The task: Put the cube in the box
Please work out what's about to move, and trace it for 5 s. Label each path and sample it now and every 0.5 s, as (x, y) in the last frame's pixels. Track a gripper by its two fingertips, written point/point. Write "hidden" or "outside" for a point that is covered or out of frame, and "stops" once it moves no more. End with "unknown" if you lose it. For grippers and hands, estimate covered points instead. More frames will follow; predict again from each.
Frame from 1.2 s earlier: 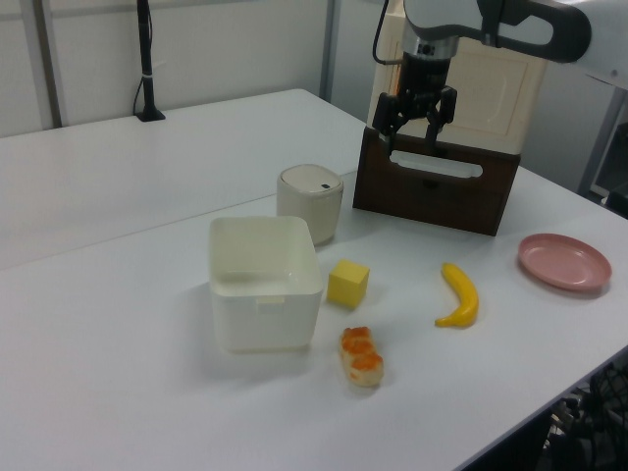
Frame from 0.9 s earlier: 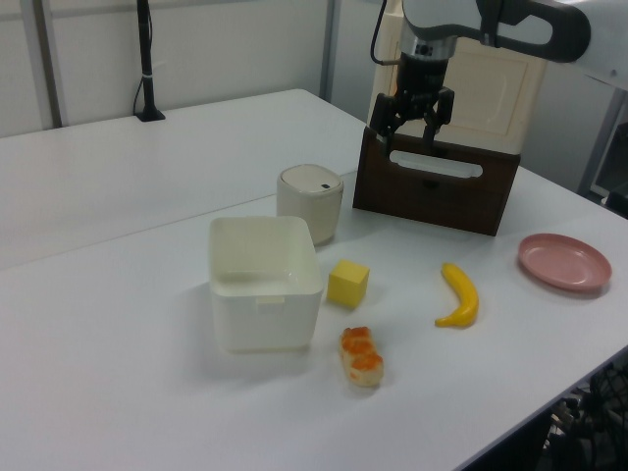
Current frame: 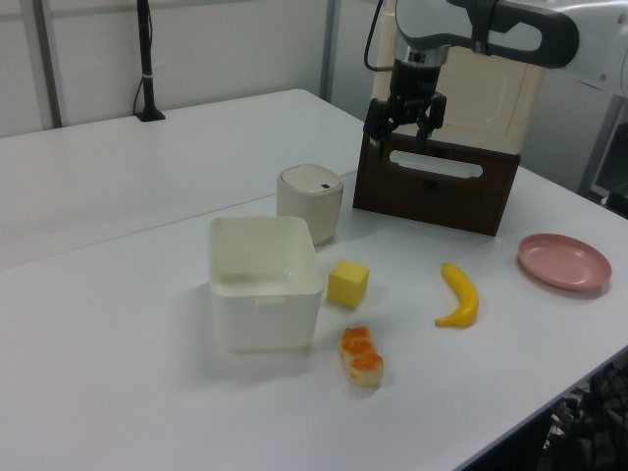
yellow cube: (348, 284) (348, 284) (348, 284) (348, 284) (348, 284) (347, 283) (346, 283) (346, 283) (346, 281) (364, 231) (293, 252)
gripper: (417, 151)/(378, 158) (418, 147)/(381, 155) (413, 152)/(381, 163) (384, 173)/(367, 190) (381, 220)/(367, 241) (373, 258)/(360, 280) (368, 256)/(356, 279) (363, 262)/(352, 285) (357, 271)/(351, 285) (379, 220)/(375, 231) (328, 192)/(316, 202)

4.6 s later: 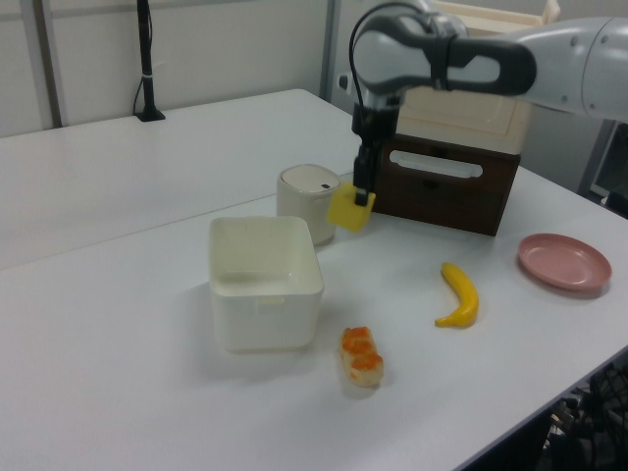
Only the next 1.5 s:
yellow cube: (351, 207) (270, 269) (262, 278) (264, 277)
gripper: (368, 198)/(363, 207) (314, 196)/(296, 211) (332, 181)/(303, 197) (416, 142)/(378, 151)

